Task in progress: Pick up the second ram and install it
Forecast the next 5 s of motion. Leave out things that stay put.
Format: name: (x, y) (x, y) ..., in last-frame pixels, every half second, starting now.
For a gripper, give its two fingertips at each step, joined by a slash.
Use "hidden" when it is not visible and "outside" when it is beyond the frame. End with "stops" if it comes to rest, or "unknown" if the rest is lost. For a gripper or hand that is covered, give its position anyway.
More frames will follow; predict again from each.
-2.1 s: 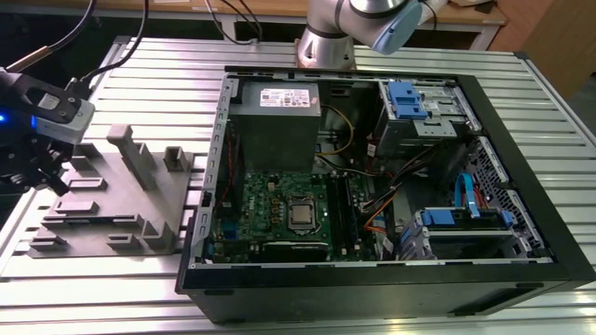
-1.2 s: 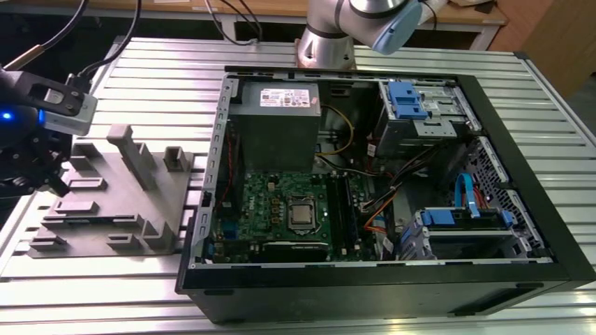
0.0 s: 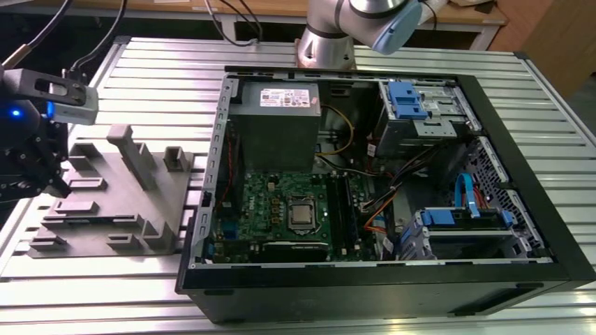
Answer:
gripper: (68, 208)/(68, 208) (69, 208)/(69, 208) (70, 207)/(70, 207) (72, 207)/(72, 207) (73, 208)/(73, 208) (73, 208)/(73, 208) (73, 208)/(73, 208) (75, 209)/(75, 209) (77, 211)/(77, 211) (80, 214)/(80, 214) (81, 217)/(81, 217)

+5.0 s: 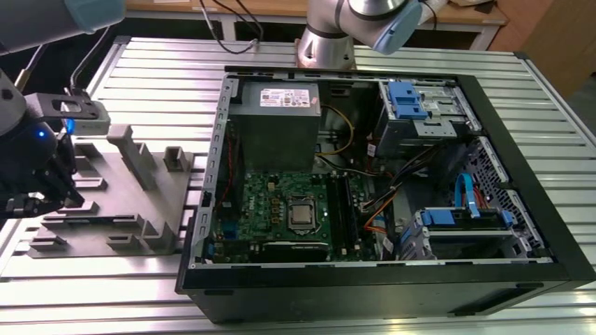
gripper: (81, 217)/(81, 217) (85, 221)/(85, 221) (87, 222)/(87, 222) (88, 223)/(88, 223) (89, 225)/(89, 225) (90, 226)/(90, 226) (90, 226)/(90, 226) (91, 222)/(89, 230) (93, 219)/(88, 233) stops

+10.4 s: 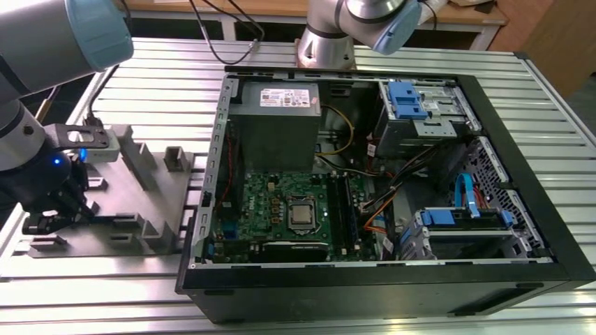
RAM stick: (91, 221) (91, 220) (91, 220) (91, 220) (90, 219) (88, 218) (87, 217) (85, 215) (81, 210) (78, 206) (73, 200)
gripper: (93, 230)/(93, 230) (92, 230)/(92, 230) (92, 229)/(92, 229) (92, 230)/(92, 230) (92, 229)/(92, 229) (92, 229)/(92, 229) (91, 228)/(91, 228) (88, 225)/(88, 225) (84, 221)/(84, 221) (79, 217)/(79, 217) (73, 211)/(73, 211)

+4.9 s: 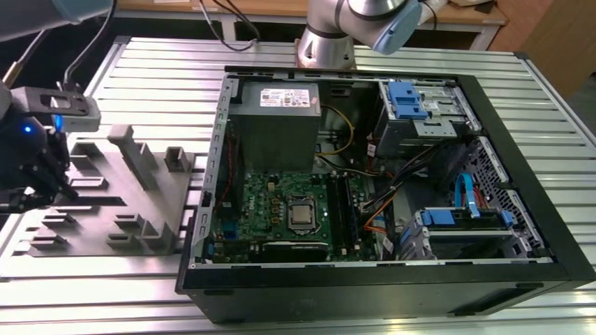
RAM stick: (74, 202) (67, 194) (60, 186) (53, 178) (46, 171) (40, 165) (34, 159) (28, 154) (23, 148) (16, 141) (10, 136)
gripper: (75, 212)/(75, 212) (67, 205)/(67, 205) (58, 197)/(58, 197) (49, 189)/(49, 189) (43, 183)/(43, 183) (37, 178)/(37, 178) (31, 173)/(31, 173) (25, 168)/(25, 168) (18, 161)/(18, 161) (11, 156)/(11, 156) (5, 150)/(5, 150)

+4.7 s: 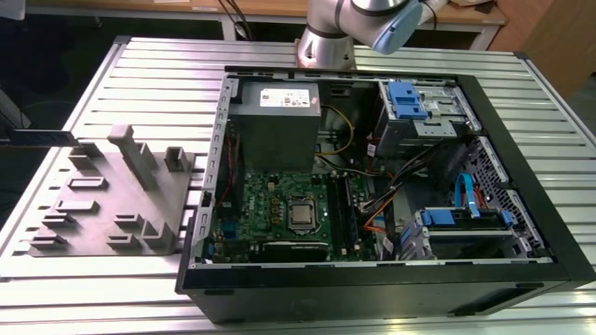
RAM stick: (13, 139) (9, 135) (7, 132) (8, 132) (10, 132) (15, 132) (25, 132) (36, 132) (48, 132) (62, 132) (76, 132)
gripper: (9, 153)/(9, 153) (3, 148)/(3, 148) (1, 147)/(1, 147) (1, 147)/(1, 147) (5, 147)/(5, 147) (10, 147)/(10, 147) (19, 147)/(19, 147) (31, 146)/(31, 146) (43, 146)/(43, 146) (57, 146)/(57, 146) (71, 146)/(71, 146)

